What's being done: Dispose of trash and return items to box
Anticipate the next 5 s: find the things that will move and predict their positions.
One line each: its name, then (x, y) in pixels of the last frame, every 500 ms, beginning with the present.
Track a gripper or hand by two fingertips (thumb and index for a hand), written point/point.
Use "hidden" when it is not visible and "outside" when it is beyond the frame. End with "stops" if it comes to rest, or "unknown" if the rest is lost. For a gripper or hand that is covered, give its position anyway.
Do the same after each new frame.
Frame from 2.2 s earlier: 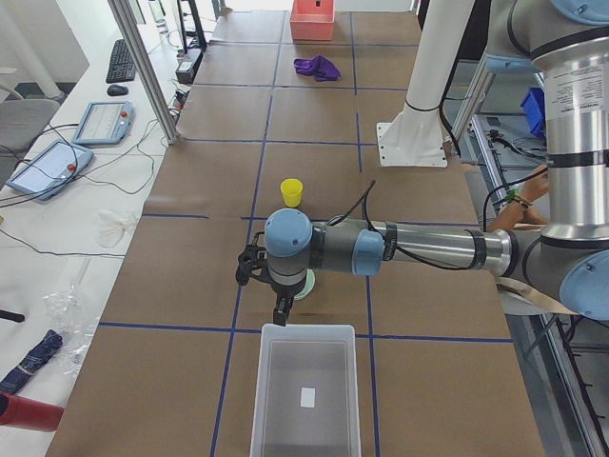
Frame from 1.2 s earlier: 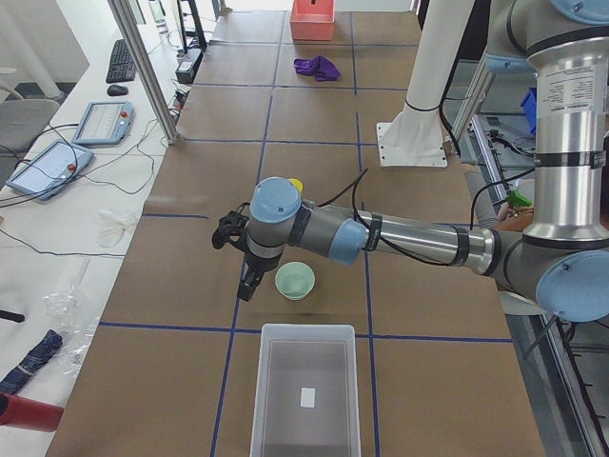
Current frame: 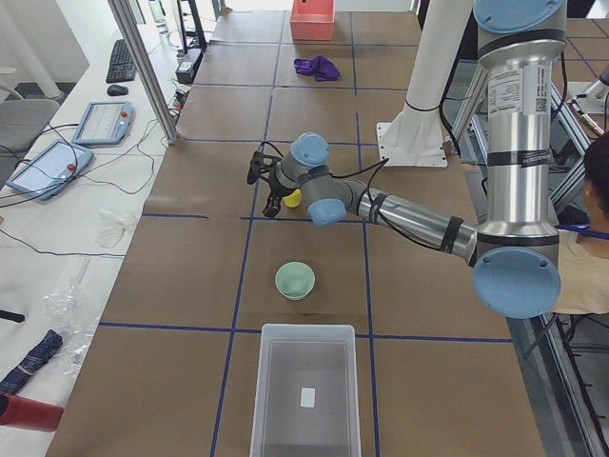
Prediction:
yellow cup: (291, 192) (291, 192) (291, 192) (290, 191) (287, 188) (281, 192) (281, 210) (300, 274) (319, 336) (318, 350) (322, 355)
seated person's hand: outside outside outside outside (502, 161)/(496, 157) outside outside outside outside (507, 174)/(499, 172) outside
robot's left gripper: (265, 213)/(272, 188) (293, 206)/(289, 189) (299, 204)/(295, 192) (294, 200)/(290, 190) (291, 199)/(290, 196) (288, 191)/(287, 190) (273, 216)/(273, 215) (284, 291)/(284, 290) (304, 344)/(304, 343) (313, 363)/(313, 362) (318, 361)/(319, 359)

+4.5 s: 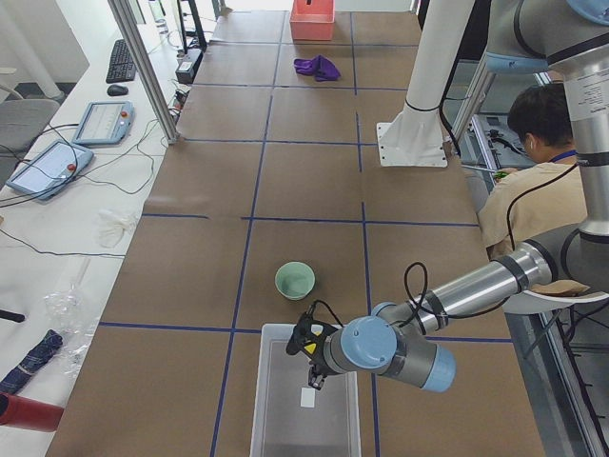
purple cloth: (317, 68) (317, 68) (317, 68) (317, 68) (317, 68) (317, 68) (317, 68) (316, 67) (313, 43) (310, 16) (311, 16)
robot's left gripper: (313, 364)/(314, 363) (318, 361)/(319, 358) (312, 360)/(319, 345) (276, 337)/(289, 312) (250, 314)/(269, 285) (248, 310)/(268, 281) (247, 309)/(267, 280) (248, 310)/(268, 281) (247, 303)/(265, 275) (237, 288)/(255, 261) (234, 283)/(252, 256)
robot's right gripper: (309, 8)/(307, 3) (309, 8)/(306, 3) (309, 8)/(306, 3) (306, 7)/(302, 2) (309, 31)/(304, 26) (313, 59)/(309, 51) (320, 66)/(318, 62) (319, 64)/(319, 63) (312, 40)/(311, 40) (312, 2)/(312, 1) outside

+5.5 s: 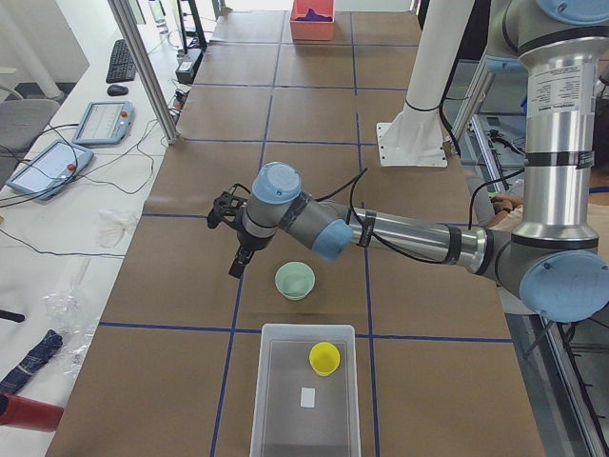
robot's left gripper: (236, 273)/(251, 245) (255, 263)/(267, 238) (276, 274)/(280, 255) (280, 297)/(283, 280) (284, 302)/(286, 287) (285, 290)/(285, 290) (292, 270)/(293, 269) (278, 285)/(278, 284) (274, 359)/(274, 358) (286, 407)/(286, 406) (281, 419)/(288, 405)
robot's right gripper: outside (303, 7)/(300, 1) (302, 12)/(299, 6) (302, 13)/(299, 6) stops

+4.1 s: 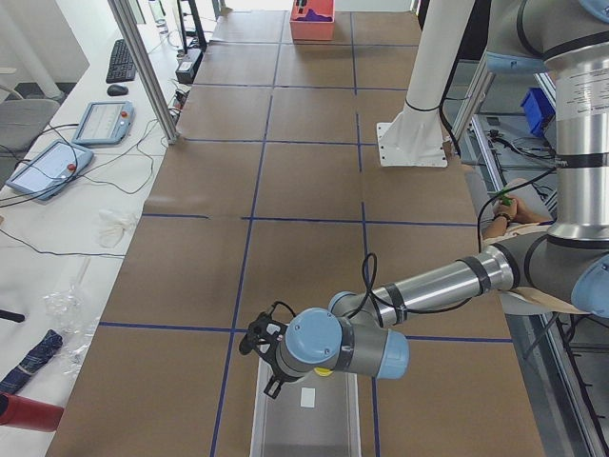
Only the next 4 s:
robot's left gripper: (277, 374)/(277, 373) (288, 414)/(289, 413) (274, 414)/(283, 395) (240, 347)/(257, 314) (251, 323)/(263, 290) (281, 340)/(288, 304) (288, 348)/(293, 312) (283, 343)/(290, 307) (282, 340)/(289, 304)
robot's right gripper: (301, 17)/(298, 10) (301, 17)/(298, 11) (301, 17)/(298, 10) (298, 16)/(296, 10) (303, 23)/(301, 18) (307, 28)/(305, 20) (310, 19)/(308, 12) (314, 10)/(314, 3) (320, 8)/(319, 0)

